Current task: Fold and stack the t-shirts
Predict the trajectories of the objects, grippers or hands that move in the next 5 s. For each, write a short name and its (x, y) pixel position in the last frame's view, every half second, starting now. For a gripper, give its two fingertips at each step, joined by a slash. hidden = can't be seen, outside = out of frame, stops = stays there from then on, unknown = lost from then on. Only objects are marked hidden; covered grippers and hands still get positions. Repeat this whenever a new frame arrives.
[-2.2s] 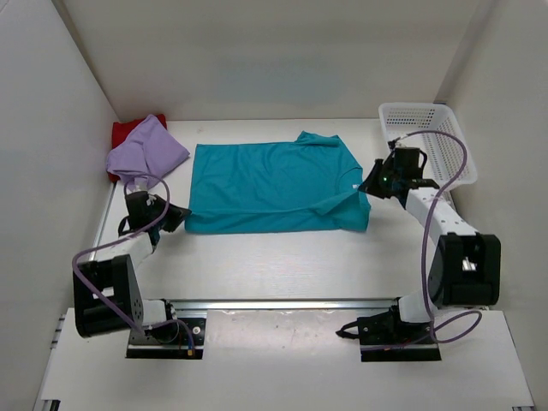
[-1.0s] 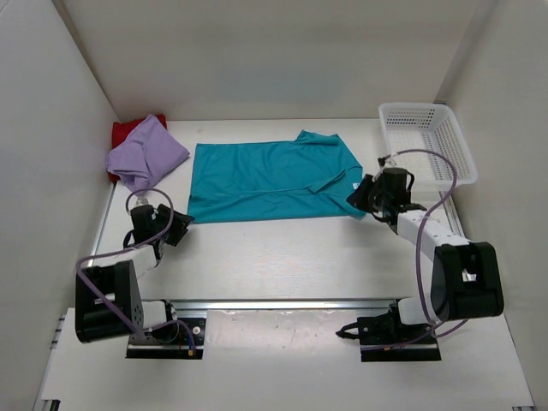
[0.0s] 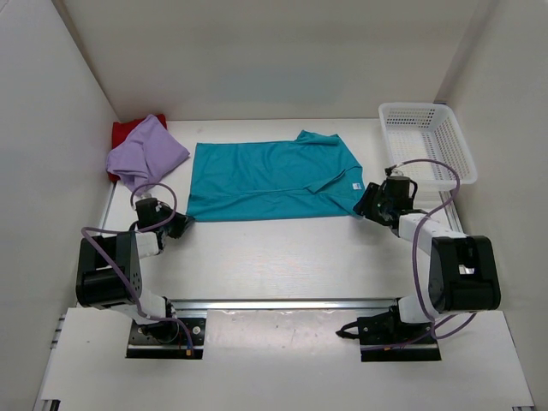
teal t-shirt: (277, 180) (277, 180) (277, 179) (278, 179) (279, 179) (279, 180) (279, 187) (278, 206) (281, 210) stops
robot's left gripper: (192, 218)/(192, 218) (192, 218)/(192, 218) (192, 218)/(192, 218) (192, 219)/(192, 219) (193, 218)/(193, 218) (193, 218)/(193, 218) (191, 221)/(191, 221) (186, 253)/(188, 251) (194, 240)/(200, 235) (207, 230)/(210, 228) (200, 229)/(202, 226)
robot's right gripper: (356, 207)/(363, 210) (351, 202)/(356, 204) (359, 190)/(359, 190) (359, 191)/(365, 194) (367, 204)/(375, 207) (368, 206)/(368, 206) (373, 214)/(373, 214) (378, 242)/(378, 243) (364, 225)/(364, 225) (318, 218)/(325, 218) (313, 217)/(315, 217)

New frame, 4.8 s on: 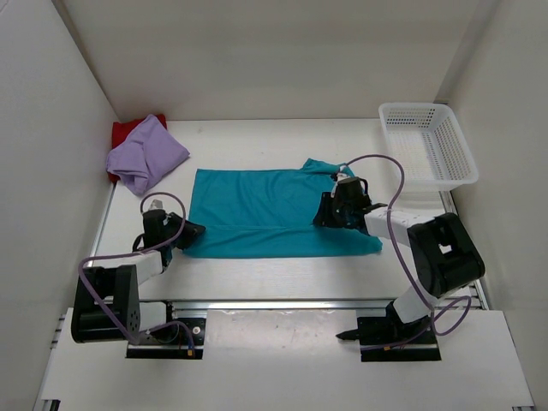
teal t-shirt: (282, 212) (282, 212) (282, 212) (281, 214) (280, 223) stops
robot's left gripper: (202, 230)/(204, 227) (200, 222)/(203, 219) (241, 228)/(245, 226) (246, 240)/(249, 239) (234, 256)/(240, 254) (219, 194)/(221, 192) (213, 190)/(216, 188) (210, 191)/(212, 189) (202, 176)/(205, 174) (193, 175)/(201, 171) (192, 183)/(200, 179)
robot's right gripper: (314, 221)/(318, 221) (307, 205)/(308, 205) (311, 199)/(320, 199) (311, 240)/(311, 240) (313, 255)/(317, 254) (343, 171)/(347, 172) (342, 175)/(344, 176) (330, 197)/(336, 197) (345, 164)/(349, 166) (343, 173)/(349, 176) (341, 179)/(346, 181)

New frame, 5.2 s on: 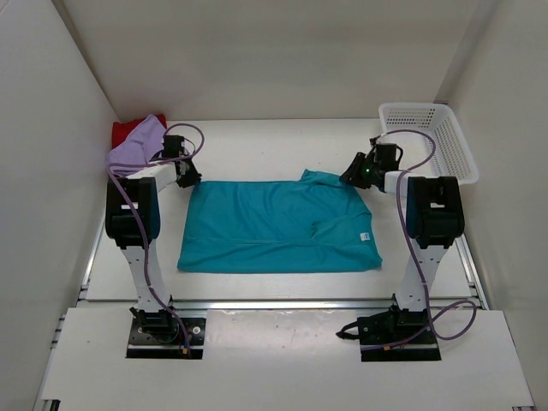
robot's right gripper: (341, 178)/(344, 179) (335, 173)/(342, 175) (332, 190)/(332, 190) (353, 186)/(357, 187) (335, 172)/(340, 173) (331, 183)/(333, 184) (313, 206)/(324, 200) (322, 193)/(325, 193) (310, 200)/(314, 200) (302, 197)/(308, 197) (319, 189)/(319, 189)

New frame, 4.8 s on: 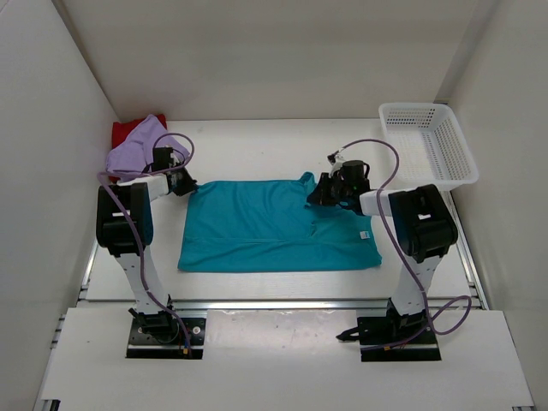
teal t-shirt: (278, 225) (284, 213) (287, 208) (287, 210) (288, 216) (289, 221) (289, 223) stops
robot's left gripper: (195, 186)/(196, 186) (196, 180)/(197, 180) (195, 182)/(196, 181) (193, 171)/(194, 170) (191, 184)/(191, 184) (192, 209)/(193, 208) (184, 225)/(191, 213) (213, 211)/(218, 207) (214, 225)/(217, 222) (214, 214)/(217, 212) (246, 222)/(248, 220)
robot's right gripper: (308, 198)/(308, 198) (339, 140)/(339, 140) (338, 168)/(338, 168) (347, 158)/(347, 158) (359, 188)/(359, 188) (364, 202)/(364, 202) (364, 229)/(369, 230) (357, 213)/(357, 213) (339, 211)/(341, 211) (330, 236)/(330, 236) (335, 232)/(335, 232)

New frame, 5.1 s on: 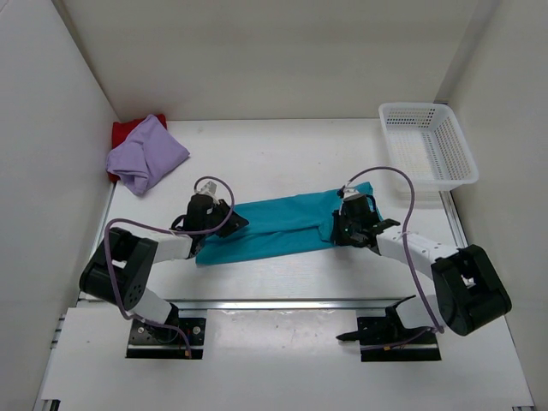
teal t-shirt: (287, 225) (286, 225) (286, 227) (287, 224) (265, 196) (259, 188) (259, 188) (281, 193) (286, 194) stops
robot's left gripper: (245, 223)/(247, 221) (253, 219)/(256, 218) (223, 232)/(225, 229) (231, 215)/(234, 213) (238, 227)/(252, 222) (237, 227)/(239, 227) (230, 226)/(232, 226) (238, 238)/(242, 237) (244, 263)/(257, 264) (254, 261)/(262, 261) (258, 259)/(268, 259)
robot's right gripper: (331, 238)/(331, 238) (344, 222)/(344, 222) (349, 239)/(349, 240) (335, 215)/(335, 215) (289, 143)/(290, 143) (290, 180)/(295, 179) (253, 233)/(260, 233) (301, 231)/(302, 231) (321, 265)/(328, 265) (319, 263)/(325, 264) (315, 264)/(321, 265)

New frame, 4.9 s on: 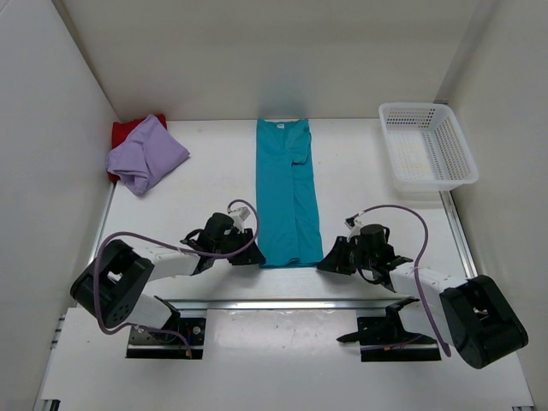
teal t-shirt: (288, 194) (288, 195) (286, 203) (285, 211) (288, 191) (288, 186) (288, 181) stops
robot's left gripper: (258, 260)/(265, 260) (259, 260)/(267, 260) (260, 267)/(260, 267) (251, 270)/(251, 270) (257, 203)/(257, 203) (258, 190)/(259, 190) (249, 179)/(255, 174) (267, 221)/(272, 219) (263, 222)/(267, 220) (265, 203)/(270, 200) (262, 184)/(265, 181)
robot's right gripper: (317, 266)/(319, 267) (317, 261)/(322, 262) (316, 271)/(316, 271) (321, 271)/(321, 271) (320, 201)/(320, 201) (318, 189)/(318, 189) (320, 181)/(323, 181) (286, 198)/(286, 198) (283, 186)/(283, 186) (292, 191)/(292, 191) (307, 216)/(307, 216)

